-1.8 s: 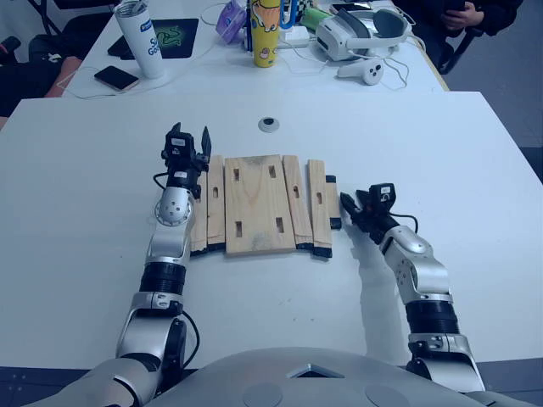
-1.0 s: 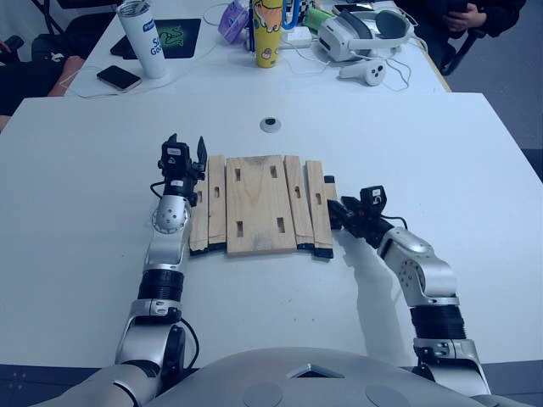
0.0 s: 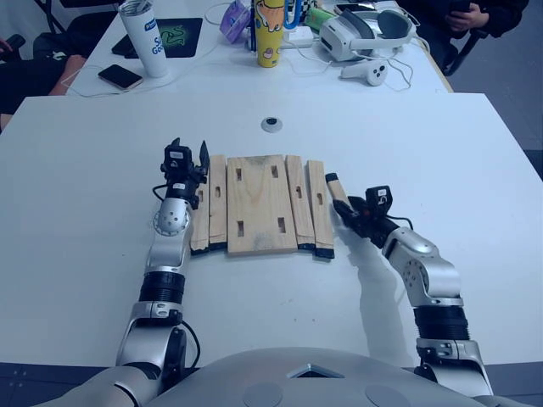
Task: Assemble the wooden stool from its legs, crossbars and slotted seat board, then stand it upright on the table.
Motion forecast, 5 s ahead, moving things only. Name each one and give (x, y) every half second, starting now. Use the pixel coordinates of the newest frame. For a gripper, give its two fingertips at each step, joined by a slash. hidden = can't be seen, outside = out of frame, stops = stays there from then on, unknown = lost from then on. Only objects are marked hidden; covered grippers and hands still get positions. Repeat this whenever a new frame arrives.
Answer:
short wooden crossbar: (340, 199) (329, 186) (317, 173) (299, 171) (287, 171) (279, 162) (246, 156) (209, 167) (200, 175) (200, 172) (204, 171)
left gripper: (179, 137)/(204, 140) (214, 129)/(228, 135) (249, 121)/(251, 129) (273, 126)/(270, 135) (283, 135)/(279, 142) (269, 128)/(266, 135) (227, 121)/(229, 125) (185, 136)/(191, 135) (177, 148)/(182, 146) (181, 145)/(187, 144) (183, 128)/(194, 128)
right gripper: (333, 200)/(348, 196) (321, 189)/(336, 183) (310, 177)/(324, 170) (294, 176)/(307, 168) (282, 177)/(295, 169) (281, 179)/(296, 170) (299, 183)/(318, 174) (324, 183)/(342, 176) (320, 184)/(339, 177) (318, 186)/(337, 178) (316, 191)/(334, 183)

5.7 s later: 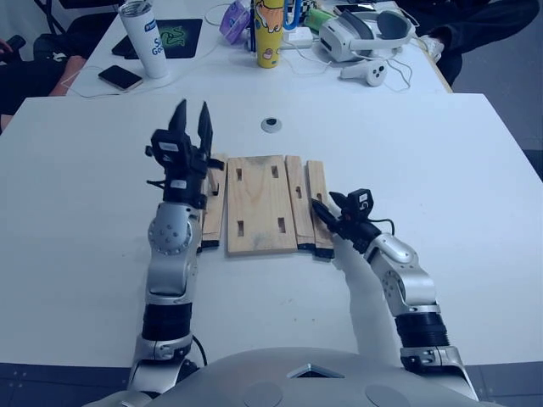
short wooden crossbar: (210, 171) (210, 171) (210, 171) (210, 171) (210, 171) (209, 171) (209, 171) (209, 172) (207, 170) (205, 157) (194, 90)
long wooden leg: (215, 200) (215, 200) (215, 200) (215, 200) (215, 199) (214, 199) (214, 198) (216, 198) (215, 199) (214, 186) (213, 121)
left gripper: (185, 99)/(204, 101) (170, 28)/(181, 25) (175, 2)/(182, 0) (185, 26)/(193, 22) (195, 50)/(204, 44) (201, 74)/(209, 68) (193, 107)/(206, 106) (183, 138)/(207, 141) (188, 147)/(212, 147) (189, 131)/(199, 129) (169, 50)/(178, 47)
right gripper: (311, 199)/(329, 192) (307, 195)/(326, 188) (312, 182)/(331, 176) (314, 180)/(333, 175) (316, 178)/(335, 173) (316, 179)/(335, 174) (314, 185)/(333, 179) (311, 191)/(330, 184) (307, 191)/(326, 183) (311, 185)/(330, 178) (331, 165)/(352, 162)

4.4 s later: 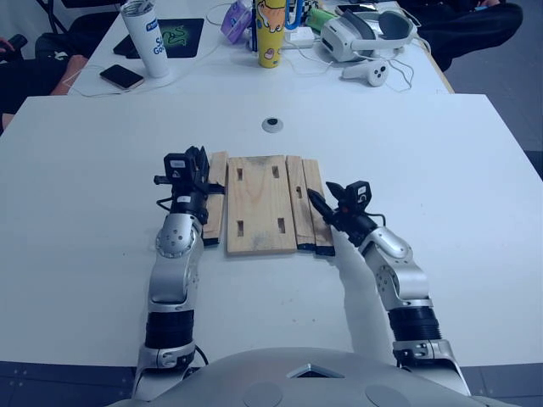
short wooden crossbar: (207, 170) (196, 103) (232, 79) (265, 107) (273, 117) (277, 119) (283, 122) (284, 179) (306, 155) (269, 160) (259, 174)
long wooden leg: (215, 199) (213, 134) (262, 116) (297, 144) (305, 155) (309, 159) (320, 161) (333, 194) (362, 165) (322, 162) (312, 168)
left gripper: (193, 147)/(203, 146) (173, 66)/(182, 64) (208, 32)/(211, 39) (244, 58)/(245, 69) (254, 70)/(253, 81) (259, 70)/(258, 82) (210, 48)/(214, 65) (255, 186)/(268, 202) (271, 233)/(274, 259) (271, 225)/(274, 249) (265, 222)/(267, 247)
right gripper: (307, 189)/(326, 181) (327, 169)/(348, 165) (349, 122)/(362, 110) (336, 128)/(356, 102) (330, 125)/(347, 109) (330, 120)/(341, 116) (339, 122)/(350, 119) (337, 155)/(341, 166) (364, 123)/(371, 137) (319, 128)/(319, 149) (305, 141)/(308, 164)

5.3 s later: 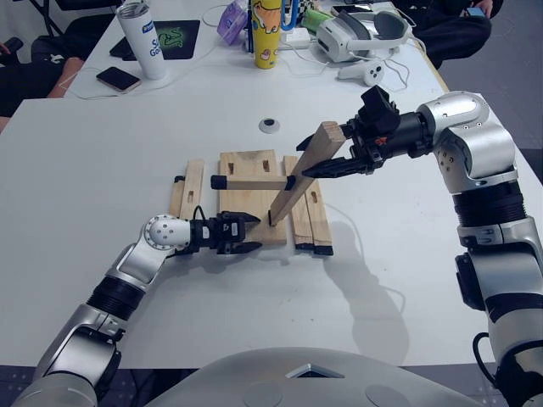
slotted wooden seat board: (251, 198) (252, 198) (256, 200) (259, 199) (265, 187) (255, 174) (254, 173) stops
short wooden crossbar: (253, 182) (253, 186) (248, 189) (249, 193) (258, 177) (249, 162) (248, 161) stops
long wooden leg: (306, 171) (305, 175) (297, 181) (299, 187) (305, 171) (294, 150) stops
long wooden leg: (316, 207) (316, 208) (317, 210) (316, 211) (321, 211) (317, 209) (317, 209) (319, 207) (327, 202) (335, 197) (340, 193)
left gripper: (261, 220)/(263, 245) (262, 221)/(266, 245) (263, 224)/(269, 247) (265, 223)/(271, 247) (271, 209)/(280, 230) (264, 195)/(276, 212) (261, 193)/(273, 212) (258, 193)/(270, 211) (256, 194)/(268, 212) (253, 196)/(267, 213) (252, 199)/(267, 216)
right gripper: (296, 148)/(301, 173) (295, 154)/(300, 178) (286, 158)/(286, 181) (288, 166)/(286, 192) (300, 168)/(294, 196) (350, 159)/(340, 177) outside (343, 54)/(338, 35) (339, 102)/(337, 89) (334, 150)/(337, 143) (316, 185)/(327, 184)

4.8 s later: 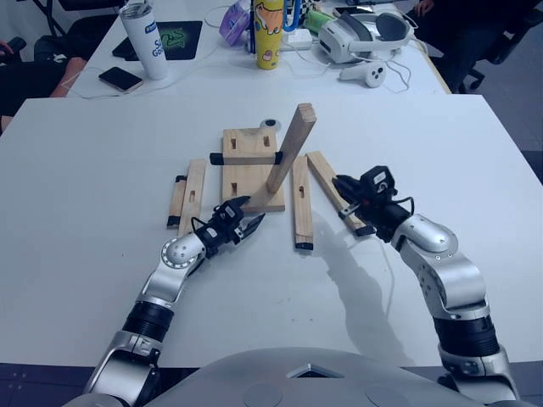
long wooden leg: (302, 203) (303, 202) (305, 201) (312, 200) (309, 200) (307, 199) (304, 202) (298, 218) (296, 227) (258, 210) (193, 180)
left gripper: (251, 197)/(266, 214) (255, 202)/(270, 219) (260, 204)/(275, 221) (261, 202)/(275, 219) (263, 191)/(272, 207) (265, 181)/(269, 195) (267, 173)/(267, 186) (271, 177)/(270, 189) (273, 182)/(272, 192) (238, 172)/(240, 180) (179, 151)/(185, 159)
right gripper: (332, 179)/(337, 176) (299, 196)/(317, 197) (293, 215)/(315, 214) (308, 216)/(322, 214) (316, 226)/(328, 217) (325, 237)/(334, 221) (331, 247)/(337, 226) (325, 258)/(330, 236) (323, 264)/(327, 241) (312, 248)/(319, 228) (293, 218)/(305, 205)

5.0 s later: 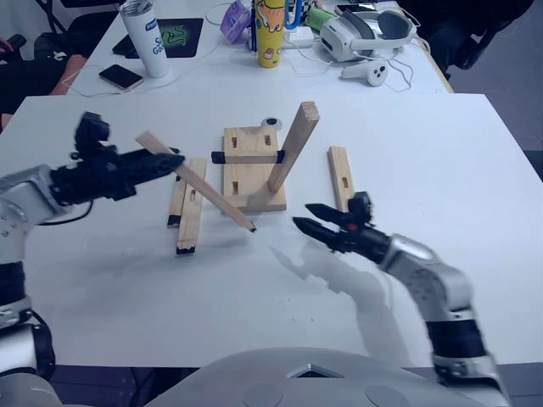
slotted wooden seat board: (254, 170) (253, 169) (261, 167) (283, 166) (297, 165) (298, 165) (300, 165) (301, 167) stops
short wooden crossbar: (248, 157) (247, 156) (260, 154) (298, 152) (321, 150) (320, 150) (321, 151) stops
long wooden leg: (294, 146) (293, 146) (306, 143) (342, 135) (364, 131) (364, 131) (365, 133) (364, 136) stops
long wooden leg: (193, 180) (135, 103) (156, 90) (206, 127) (247, 155) (265, 157) (276, 155) (282, 153) stops
long wooden leg: (345, 192) (347, 192) (353, 190) (364, 185) (370, 182) stops
left gripper: (179, 151)/(185, 159) (116, 71)/(127, 81) (139, 58)/(153, 70) (195, 99)/(208, 114) (241, 129)/(253, 148) (261, 132)/(273, 153) (277, 130)/(287, 152) (284, 130)/(295, 150) stops
right gripper: (293, 218)/(305, 205) (246, 204)/(267, 192) (253, 196)/(272, 186) (288, 191)/(302, 184) (311, 183)/(319, 180) (307, 181)/(314, 179) (301, 187)/(307, 185) (295, 196)/(300, 195) (311, 133)/(317, 131) (318, 114)/(324, 112) (309, 155)/(314, 154)

